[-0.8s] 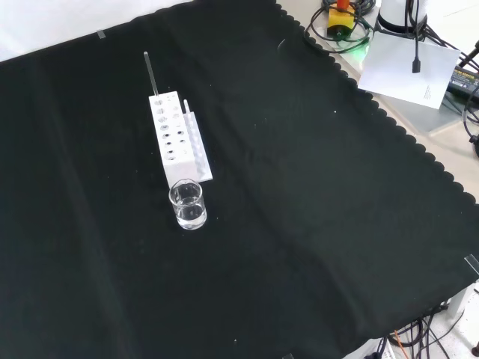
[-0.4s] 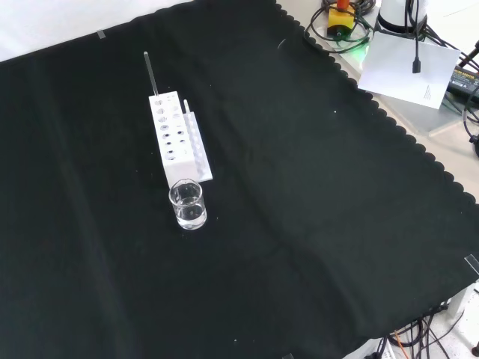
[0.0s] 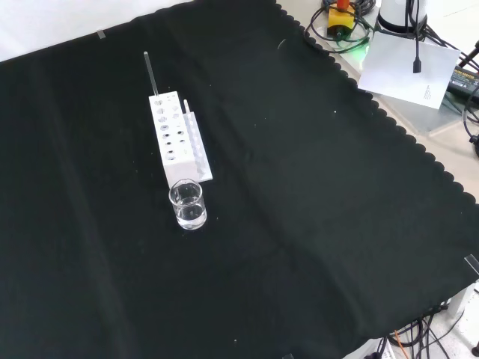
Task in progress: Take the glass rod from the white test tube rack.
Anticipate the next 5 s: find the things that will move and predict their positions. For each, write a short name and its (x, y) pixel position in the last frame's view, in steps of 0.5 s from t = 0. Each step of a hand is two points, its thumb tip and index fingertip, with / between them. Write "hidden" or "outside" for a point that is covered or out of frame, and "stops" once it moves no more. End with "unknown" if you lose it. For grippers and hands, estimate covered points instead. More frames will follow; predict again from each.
white five-fingered robot hand: outside outside outside outside outside outside outside outside (160, 32)/(104, 29) (161, 43)/(109, 42) (162, 53)/(116, 56)

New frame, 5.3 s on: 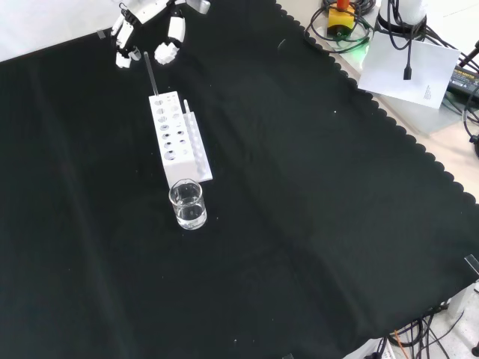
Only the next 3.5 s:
clear glass rod: (155, 89) (155, 89) (155, 89) (155, 89) (155, 90) (154, 78) (152, 53) (153, 37)
white five-fingered robot hand: (162, 58)/(123, 64) (160, 56)/(131, 61) (158, 61)/(129, 66) (158, 64)/(137, 71) (156, 64)/(142, 67) (157, 53)/(145, 54) (156, 24)/(143, 23) (159, 1)/(145, 0)

